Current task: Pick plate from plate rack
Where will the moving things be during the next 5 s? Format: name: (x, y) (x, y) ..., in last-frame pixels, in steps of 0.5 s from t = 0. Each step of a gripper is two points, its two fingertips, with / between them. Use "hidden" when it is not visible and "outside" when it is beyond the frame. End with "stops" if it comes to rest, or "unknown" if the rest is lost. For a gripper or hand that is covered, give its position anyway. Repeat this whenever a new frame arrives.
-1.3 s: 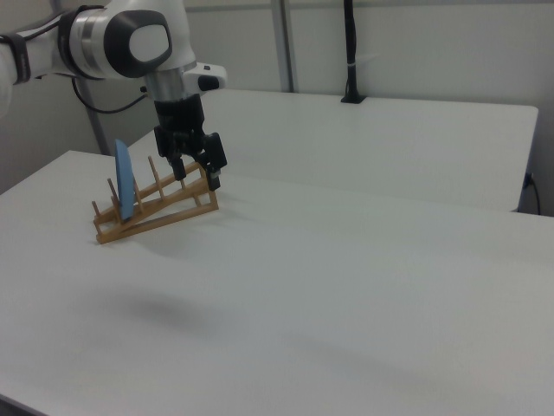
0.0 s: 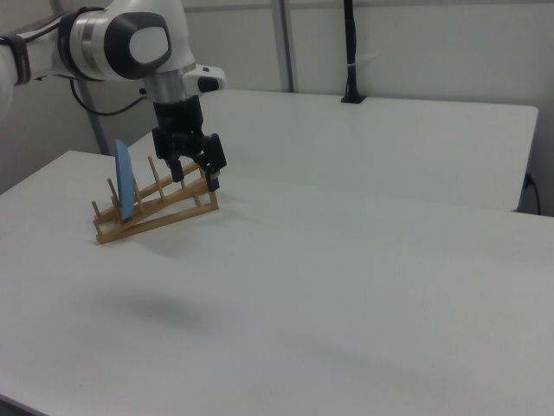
gripper: (215, 191)/(183, 182) (218, 187)/(185, 179) (218, 187)/(185, 179) (215, 184)/(182, 177) (191, 140)/(157, 137) (157, 126)/(127, 132) (136, 128)/(113, 140) (138, 146)/(120, 158) (131, 143)/(120, 152) (132, 145)/(122, 154) (124, 150)/(122, 152)

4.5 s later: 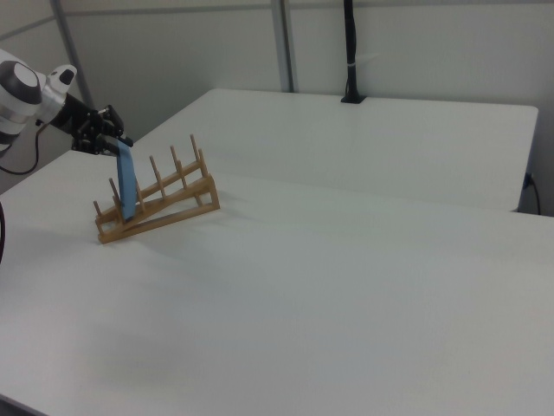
blue plate: (126, 179) (125, 179) (123, 179) (121, 159) (119, 134) (116, 109) (151, 140) (184, 185) (204, 236) (224, 287) (228, 298)
gripper: (132, 145)/(123, 153) (124, 150)/(122, 152) (123, 148)/(121, 150) (123, 139)/(121, 141) (118, 119)/(117, 121) (131, 94)/(129, 95) (167, 128)/(165, 127) (226, 191)/(223, 190) (247, 254)/(244, 253) (273, 298)/(270, 297) (293, 316)/(273, 310)

